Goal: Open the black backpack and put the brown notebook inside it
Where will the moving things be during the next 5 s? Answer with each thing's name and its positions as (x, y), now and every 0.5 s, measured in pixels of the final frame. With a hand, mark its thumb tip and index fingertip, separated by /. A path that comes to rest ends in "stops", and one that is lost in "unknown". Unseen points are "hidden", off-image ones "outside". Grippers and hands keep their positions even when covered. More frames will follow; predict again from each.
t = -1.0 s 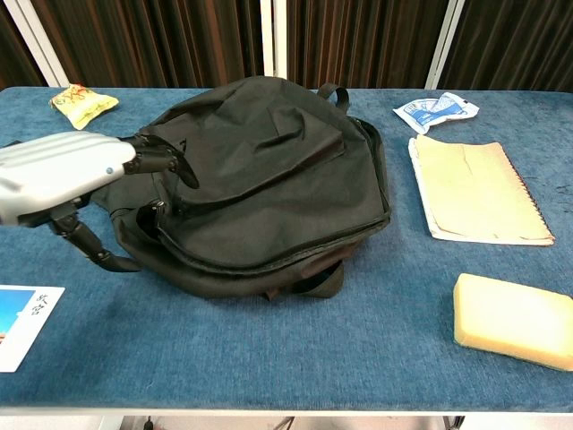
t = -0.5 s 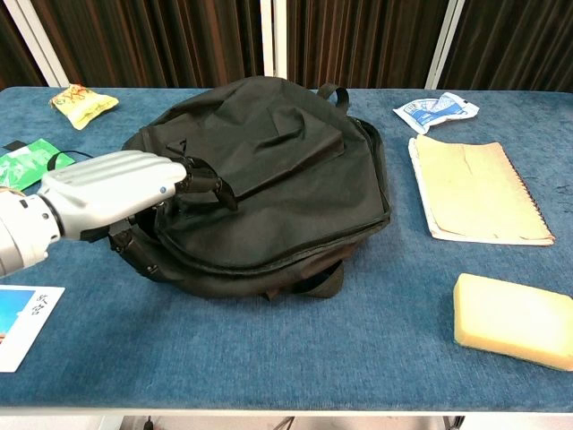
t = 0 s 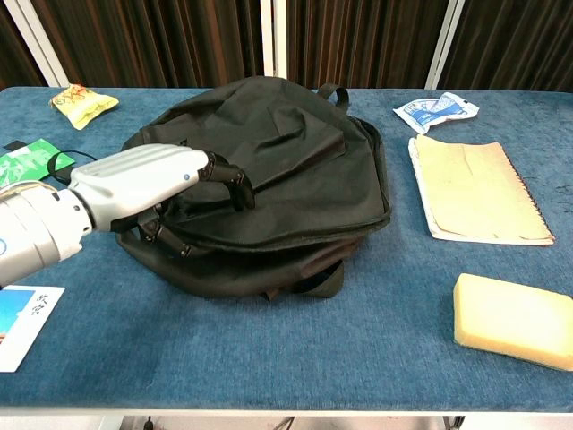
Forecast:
black backpack: (252, 187) (252, 187) (252, 169) (251, 162) (251, 164) (250, 163) (248, 163) (245, 161) (241, 159) (239, 157) (239, 150)
brown spiral notebook: (475, 192) (475, 192) (475, 192) (473, 191) (457, 188) (433, 184) (420, 180) (397, 168) (382, 161) (392, 162) (445, 152)
left robot hand: (213, 253)/(251, 207) (238, 185)/(244, 159) (201, 106)/(199, 88) (187, 99)/(183, 89) (187, 107)/(184, 95) (182, 110)/(179, 98) (183, 111)/(180, 99) (182, 110)/(180, 98) (180, 109)/(177, 97) (179, 105)/(176, 94) (178, 86)/(176, 76)
right robot hand: outside outside outside (562, 203)/(514, 148) (513, 211)/(465, 156) (475, 216)/(429, 162) (457, 211)/(415, 165) (434, 186)/(394, 151) (417, 173)/(392, 154) (420, 177)/(414, 165) (459, 149)/(465, 134)

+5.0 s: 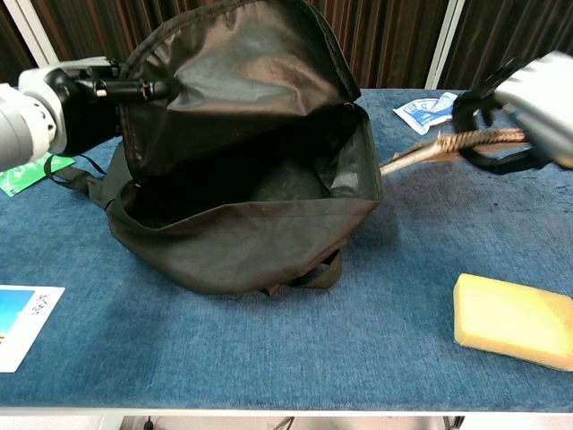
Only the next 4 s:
black backpack: (239, 150) (241, 139) (240, 139) (241, 142) (241, 144) (240, 150) (244, 168) (247, 197) (247, 197)
brown spiral notebook: (445, 152) (445, 77) (288, 157) (266, 166) (272, 175) (278, 180) (281, 184) hidden hidden
yellow sponge: (517, 322) (517, 322) (517, 322) (505, 314) stops
left robot hand: (178, 86)/(176, 76) (180, 54)/(176, 45) (177, 38)/(173, 29) (175, 33)/(170, 25) (168, 40)/(164, 31) (161, 57)/(158, 48) (150, 113)/(161, 88) (133, 202)/(198, 124) outside
right robot hand: (459, 149)/(465, 134) (505, 92)/(540, 61) (329, 159)/(320, 134) (288, 176)/(271, 162) (292, 191)/(241, 121) (370, 195)/(313, 82) (555, 190)/(516, 47) outside outside

